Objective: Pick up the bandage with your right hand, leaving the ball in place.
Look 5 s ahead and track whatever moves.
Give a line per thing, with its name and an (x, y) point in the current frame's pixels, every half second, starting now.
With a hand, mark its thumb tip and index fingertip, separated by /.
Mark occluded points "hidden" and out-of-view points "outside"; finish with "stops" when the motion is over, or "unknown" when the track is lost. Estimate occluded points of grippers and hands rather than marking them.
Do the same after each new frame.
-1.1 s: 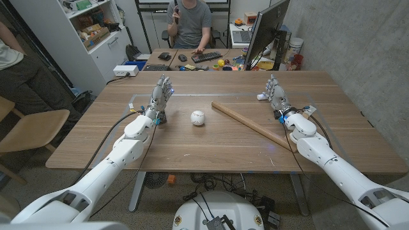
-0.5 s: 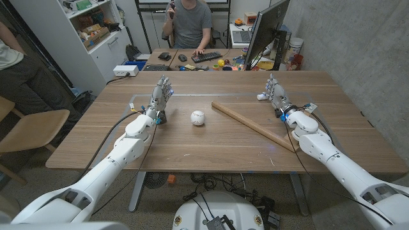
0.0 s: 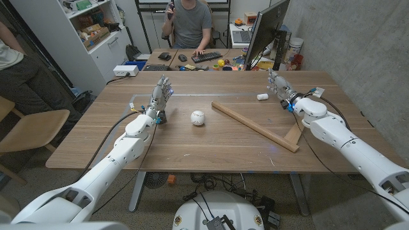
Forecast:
white bandage roll: (263, 97) (263, 97) (263, 97) (263, 97) (263, 97) (263, 97) (263, 97) (262, 97) (262, 98) (262, 99) (268, 85)
right robot hand: (268, 88)/(268, 78) (272, 86)/(264, 74) (279, 86)/(263, 78) (283, 88)/(263, 83) (278, 89)/(257, 88) (274, 91)/(254, 91) (269, 99)/(252, 96) (267, 101)/(254, 96) (264, 102)/(257, 97) (264, 102)/(259, 98) (270, 88)/(265, 83)

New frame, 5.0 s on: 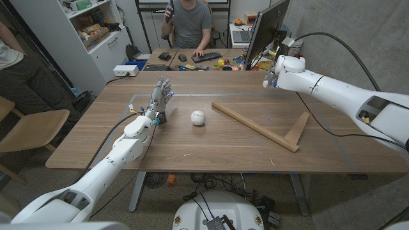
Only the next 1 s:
white bandage roll: (268, 84) (280, 54) (285, 38)
right robot hand: (270, 87)/(265, 82) (282, 57)/(276, 53) (287, 41)/(281, 37)

